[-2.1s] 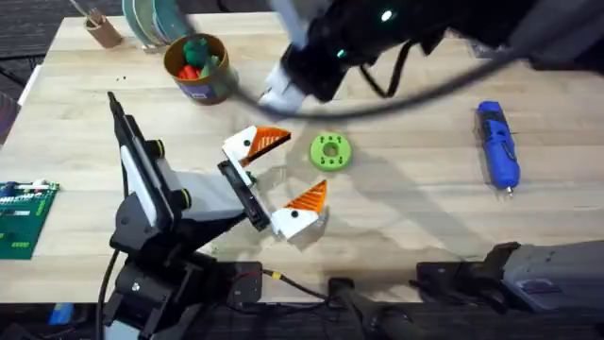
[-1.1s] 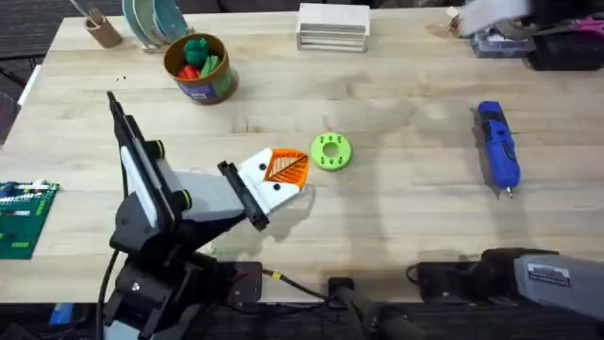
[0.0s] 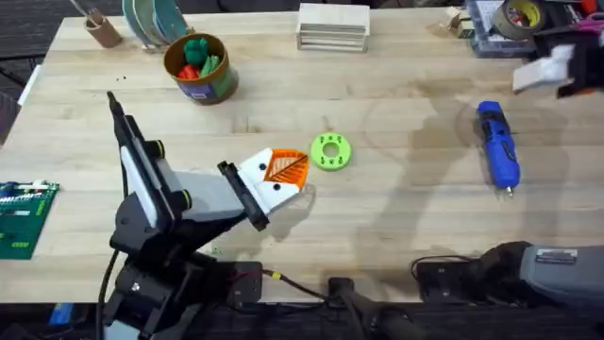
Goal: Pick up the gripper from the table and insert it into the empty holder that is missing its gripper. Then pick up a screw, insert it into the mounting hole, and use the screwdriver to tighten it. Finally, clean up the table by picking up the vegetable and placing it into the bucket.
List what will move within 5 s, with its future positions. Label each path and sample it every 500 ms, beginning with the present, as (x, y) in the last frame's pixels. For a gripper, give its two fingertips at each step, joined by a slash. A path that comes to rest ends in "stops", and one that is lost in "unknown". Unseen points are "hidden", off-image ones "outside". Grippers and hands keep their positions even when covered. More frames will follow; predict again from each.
blue electric screwdriver: (498, 146) (498, 146) (498, 146) (498, 146) (498, 146) (499, 146) (498, 146) (496, 145) (507, 128) (529, 91) (546, 68)
right gripper: (514, 92)/(576, 93) (487, 113)/(538, 114) (475, 123)/(522, 125) (472, 127)/(518, 129) (468, 132)/(516, 129) (472, 132)/(512, 128) (476, 130)/(510, 129) (477, 129)/(510, 129) (488, 108)/(520, 110) (511, 71)/(541, 71) (538, 36)/(567, 36)

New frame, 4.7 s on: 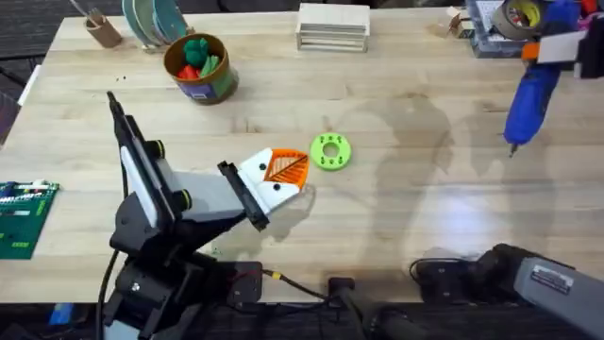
blue electric screwdriver: (541, 72) (550, 66) (459, 50) (361, 44) (323, 52) (302, 62) (264, 66) (252, 66) (247, 68) (244, 71) (258, 66)
right gripper: (523, 52)/(553, 51) (548, 25)/(576, 26) (456, 18)/(484, 4) (349, 16)/(373, 0) (306, 27)/(332, 3) (280, 41)/(311, 7) (237, 65)/(268, 21) (223, 68)/(254, 23) (217, 70)/(248, 24) (214, 72)/(243, 27) (229, 66)/(257, 23)

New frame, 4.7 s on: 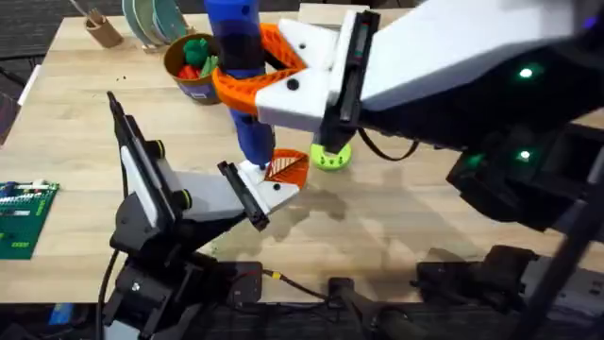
blue electric screwdriver: (243, 72) (268, 62) (294, 52) (320, 42) hidden (394, 83) (392, 90) stops
left gripper: (308, 154)/(310, 157) (308, 154)/(310, 157) (308, 154)/(310, 157) (308, 154)/(310, 157) (308, 154)/(310, 157) (308, 154)/(310, 157) (308, 154)/(310, 157) (297, 142)/(320, 171) (288, 135)/(324, 179) (282, 135)/(320, 175) (269, 134)/(309, 169)
right gripper: (213, 74)/(242, 28) (240, 62)/(267, 20) (267, 50)/(293, 12) (293, 38)/(319, 4) (382, 76)/(387, 38) (373, 96)/(376, 68) (367, 110)/(373, 65) (367, 92)/(387, 36) (369, 84)/(399, 31) (370, 97)/(404, 52) (370, 108)/(408, 68)

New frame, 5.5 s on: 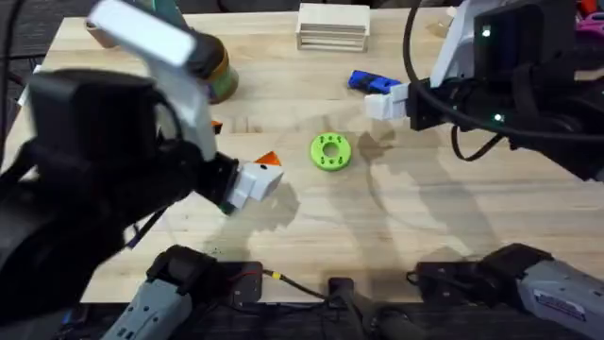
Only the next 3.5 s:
dark green toy vegetable: (237, 192) (237, 192) (237, 192) (237, 185) (222, 135) (151, 17) (175, 48) (181, 59)
left gripper: (222, 123)/(274, 152) (217, 149)/(265, 176) (224, 172)/(265, 198) (233, 175)/(253, 187) (218, 128)/(230, 134) (144, 11)/(159, 13) (167, 42)/(181, 40) (135, 52)/(196, 31)

